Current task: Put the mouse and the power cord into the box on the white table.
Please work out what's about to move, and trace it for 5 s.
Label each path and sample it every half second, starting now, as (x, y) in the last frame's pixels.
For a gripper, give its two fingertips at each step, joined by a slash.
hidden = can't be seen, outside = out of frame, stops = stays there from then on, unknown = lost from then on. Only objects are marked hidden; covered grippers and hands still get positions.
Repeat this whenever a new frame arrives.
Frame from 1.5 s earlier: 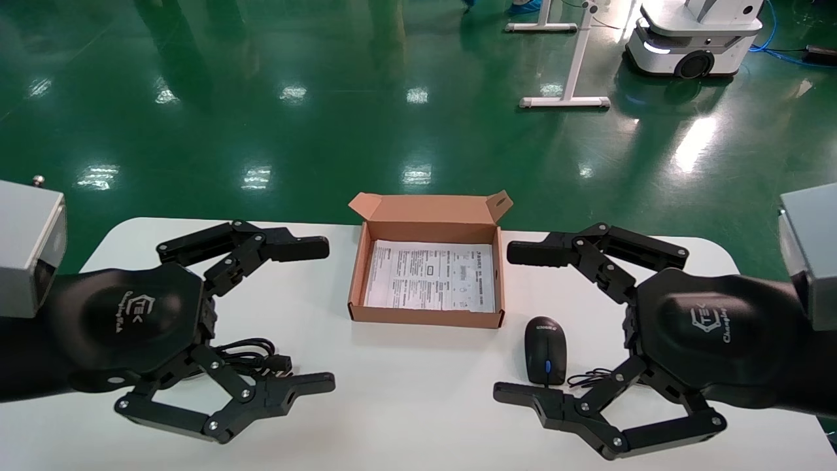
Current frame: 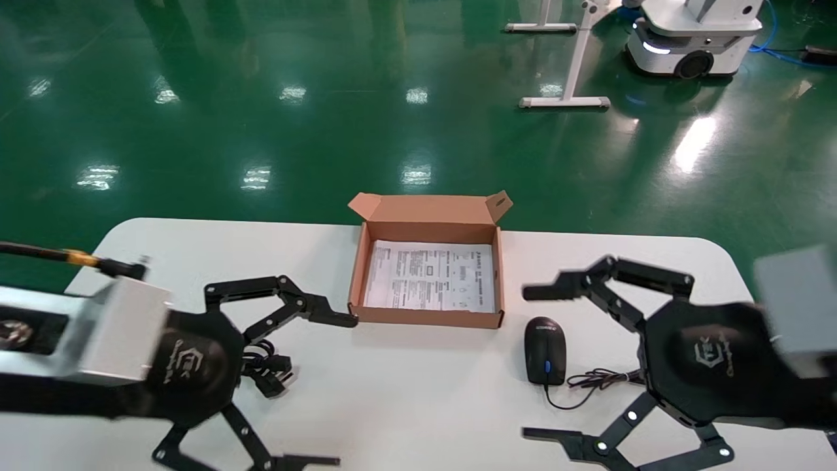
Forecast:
black wired mouse: (547, 352) (547, 352) (547, 352) (547, 352) (547, 352) (547, 352) (544, 348) (545, 324) (514, 280) (438, 249) (438, 263)
coiled black power cord: (230, 365) (230, 365) (230, 365) (230, 365) (230, 365) (230, 365) (229, 370) (221, 327) (238, 195) (290, 79) (272, 93)
robot's left gripper: (309, 420)/(327, 325) (226, 400)/(253, 335) (188, 393)/(217, 337) (193, 393)/(220, 339) (195, 394)/(221, 341) (201, 389)/(222, 347) (210, 379)/(220, 359) (218, 334)/(220, 327) (223, 171)/(222, 165) (274, 97)/(273, 90) (254, 105)/(253, 99)
robot's right gripper: (560, 401)/(559, 304) (619, 393)/(610, 323) (639, 392)/(618, 332) (626, 394)/(606, 337) (618, 392)/(601, 337) (614, 387)/(600, 343) (606, 375)/(600, 355) (606, 336)/(605, 331) (567, 209)/(566, 205) (479, 187)/(479, 182) (441, 228)/(440, 224)

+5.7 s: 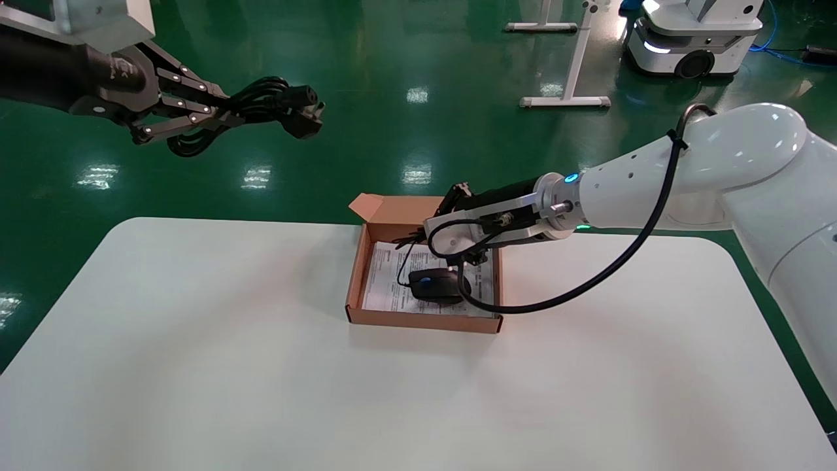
coiled black power cord: (249, 114) (288, 161) (393, 223) (425, 229) (427, 240) (428, 251) (429, 258) stops
robot's left gripper: (234, 122)/(233, 116) (282, 169)/(281, 163) (389, 216)/(389, 211) (416, 227)/(416, 222) (418, 239)/(417, 233) (433, 258)/(431, 241) (442, 276)/(432, 235) (414, 284)/(399, 224) (355, 319)/(346, 235) (309, 376)/(310, 266) (310, 374)/(311, 264)
robot's right gripper: (435, 234)/(434, 230) (451, 226)/(448, 213) (555, 217)/(551, 182) (614, 238)/(609, 185) (612, 246)/(608, 189) (584, 247)/(585, 189) (543, 251)/(553, 190) (522, 262)/(538, 195) (518, 305)/(532, 222) (524, 386)/(528, 273) (523, 381)/(528, 271)

